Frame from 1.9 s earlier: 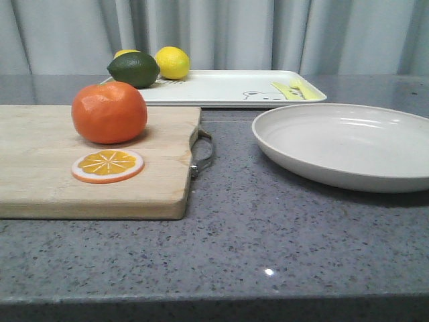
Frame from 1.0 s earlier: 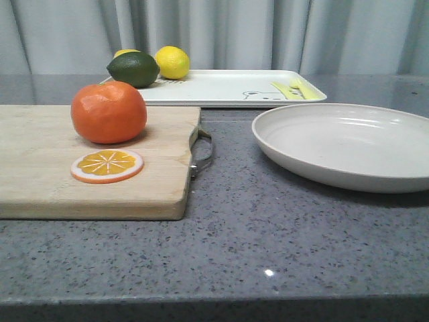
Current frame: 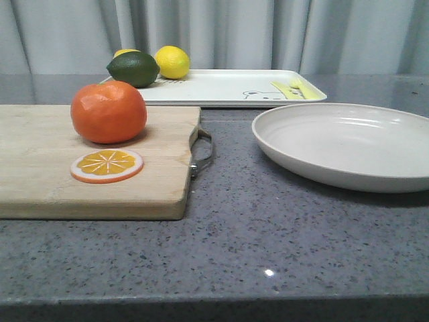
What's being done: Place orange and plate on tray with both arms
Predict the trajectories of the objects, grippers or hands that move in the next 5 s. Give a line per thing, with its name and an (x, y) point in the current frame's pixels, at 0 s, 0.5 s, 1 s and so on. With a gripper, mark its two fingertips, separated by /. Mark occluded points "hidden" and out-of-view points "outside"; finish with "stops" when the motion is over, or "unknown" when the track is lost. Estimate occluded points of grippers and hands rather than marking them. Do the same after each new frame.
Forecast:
whole orange: (109, 113) (109, 113) (109, 113) (109, 113) (109, 113) (117, 101) (135, 77) (153, 53) (213, 80) (272, 107) (332, 134)
left gripper: outside outside outside (22, 36)/(92, 23) (59, 65)/(129, 57) (91, 76)/(161, 73) (107, 60)/(176, 58) (122, 43)/(192, 43) (182, 67)/(256, 69) (241, 91)/(319, 96) (301, 115)/(383, 122)

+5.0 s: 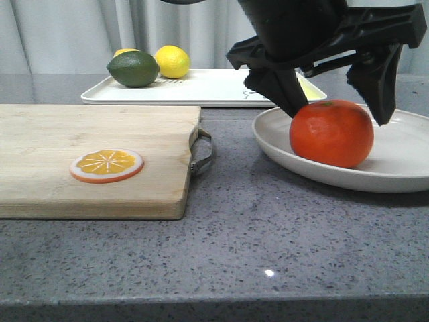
whole orange: (332, 134) (332, 134) (332, 134) (332, 134) (332, 134) (331, 133) (329, 132) (319, 129) (273, 77) (239, 50) (223, 62)
round white plate: (360, 147) (360, 147) (360, 147) (360, 147) (360, 147) (359, 146) (358, 145) (348, 142) (303, 87) (269, 59) (249, 70)
left gripper: (301, 115)/(383, 122) (296, 60)/(373, 54) (292, 16)/(365, 0) outside outside outside outside outside outside outside outside
right gripper: outside outside outside outside outside outside outside (426, 136)/(428, 144) (371, 85)/(379, 89) (328, 59)/(338, 61) (303, 69)/(312, 73)

